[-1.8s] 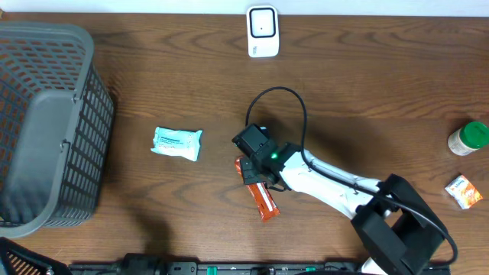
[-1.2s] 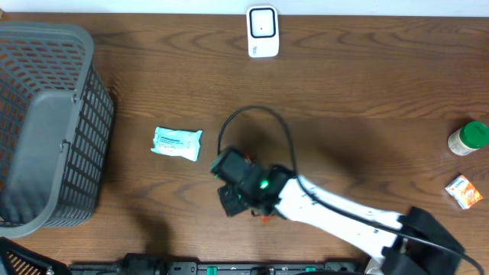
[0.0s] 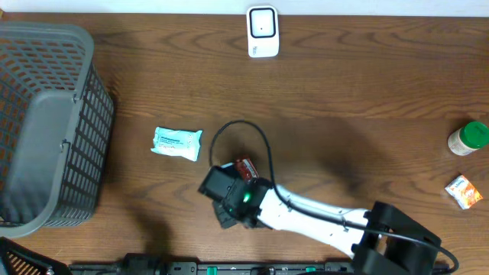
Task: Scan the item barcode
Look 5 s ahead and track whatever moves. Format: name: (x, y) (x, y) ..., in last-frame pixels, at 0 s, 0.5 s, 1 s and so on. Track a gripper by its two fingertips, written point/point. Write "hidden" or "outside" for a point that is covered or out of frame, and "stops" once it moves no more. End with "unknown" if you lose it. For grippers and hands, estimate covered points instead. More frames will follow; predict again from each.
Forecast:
red snack bar: (257, 188) (256, 186) (258, 182) (264, 173) (269, 166) (269, 166) (269, 166) (271, 170) (285, 159) (296, 144) (292, 133)
robot's left gripper: outside outside outside outside outside outside outside outside/(2, 236) outside/(2, 236) outside/(2, 236) outside/(5, 232)
robot's right gripper: (227, 210)/(230, 209) (230, 219)/(230, 219) (264, 210)/(264, 210) (292, 165)/(292, 165) (236, 165)/(268, 168) (256, 151)/(275, 180) (276, 153)/(288, 181) (283, 168)/(283, 168) (296, 141)/(296, 141) (308, 126)/(308, 126) (300, 116)/(300, 116)

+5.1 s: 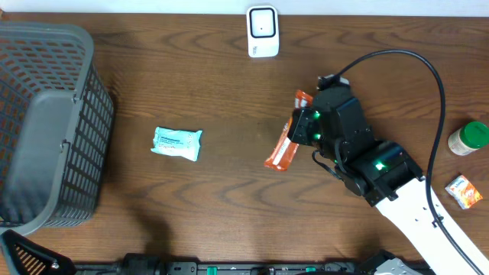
red snack bar: (290, 131) (300, 112) (313, 103) (283, 25) (269, 4) (264, 2) (260, 7) (253, 6) hidden hidden (424, 116)
robot's left gripper: outside/(5, 232) outside/(5, 232) outside/(5, 232) outside/(6, 231) outside/(14, 225) outside/(40, 204) outside/(41, 204) outside/(39, 205) outside/(48, 201) (8, 219)/(63, 198) (17, 218)/(71, 198)
robot's right gripper: (295, 111)/(295, 111) (306, 91)/(306, 91) (324, 82)/(324, 82) (281, 2)/(281, 2) outside outside (248, 11)/(248, 11) outside outside (427, 48)/(427, 48) (420, 95)/(420, 95)

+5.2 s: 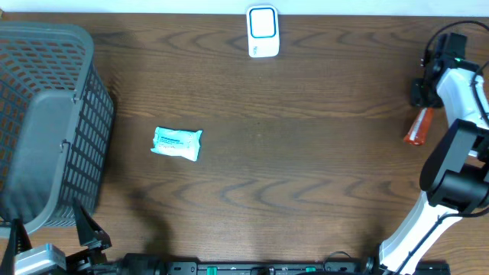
red snack bar: (424, 116) (433, 122) stops
light teal wipes packet: (176, 143) (176, 143) (176, 143) (176, 143) (177, 143) (180, 141) (191, 141) (235, 142) (256, 150) (249, 160) (249, 160)
robot's left gripper: (21, 218)/(74, 199) (24, 218)/(77, 199) (48, 225)/(96, 211) (58, 234)/(104, 222) (61, 234)/(108, 223) (61, 234)/(108, 223) (62, 234)/(108, 223) (63, 233)/(109, 223) (67, 231)/(113, 223) stops
robot's right gripper: (432, 100)/(432, 100) (408, 90)/(446, 93) (290, 71)/(316, 69) (193, 141)/(221, 131) (176, 141)/(202, 143) (184, 146)/(188, 146) (218, 126)/(218, 126) (271, 109)/(271, 109) (246, 171)/(250, 166) (224, 195)/(233, 185) (250, 133)/(250, 133)

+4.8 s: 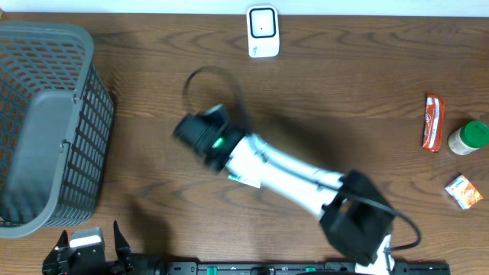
light teal wipes packet: (249, 160) (249, 160) (249, 160) (249, 160) (231, 159) (222, 156) (222, 156) (222, 156) (221, 158) (219, 162) (217, 166)
robot's right gripper: (234, 142)/(234, 142) (251, 151)/(251, 151) (253, 157)/(253, 157) (275, 166)/(275, 166) (237, 174)/(237, 174) (215, 160)/(215, 160) (228, 125)/(233, 124) (229, 117)/(233, 116) (238, 136)/(238, 136) (239, 160)/(240, 160) (237, 164)/(265, 163)

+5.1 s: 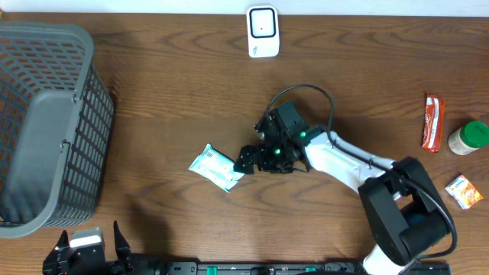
light teal wipes packet: (217, 167) (217, 167) (211, 165) (209, 166) (212, 168) (236, 178) stops
robot's right gripper: (234, 169)/(261, 170) (229, 172)/(254, 182) (215, 169)/(240, 182) (221, 171)/(221, 171) (231, 168)/(231, 168) (252, 174)/(263, 176) (249, 189)/(279, 202) (240, 183)/(263, 207) (235, 193)/(254, 222) (238, 186)/(251, 218) (230, 177)/(240, 208)

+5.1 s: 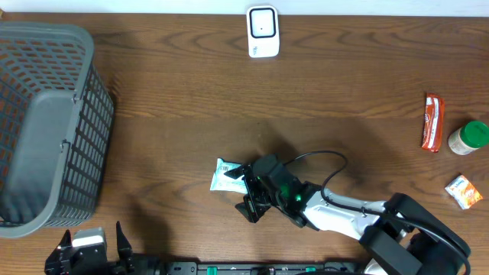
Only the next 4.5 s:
light teal wipes packet: (237, 176) (237, 176) (243, 166) (252, 159) (269, 160) (280, 117) (283, 108) (284, 117) (297, 93) (304, 32)
robot's right gripper: (230, 177)/(241, 208) (247, 169)/(259, 201) (245, 170)/(250, 187) (273, 153)/(273, 153) (287, 157)/(287, 157) (295, 111)/(295, 111) (293, 92)/(293, 92) (307, 106)/(307, 106) (311, 89)/(311, 89) (318, 19)/(318, 19)

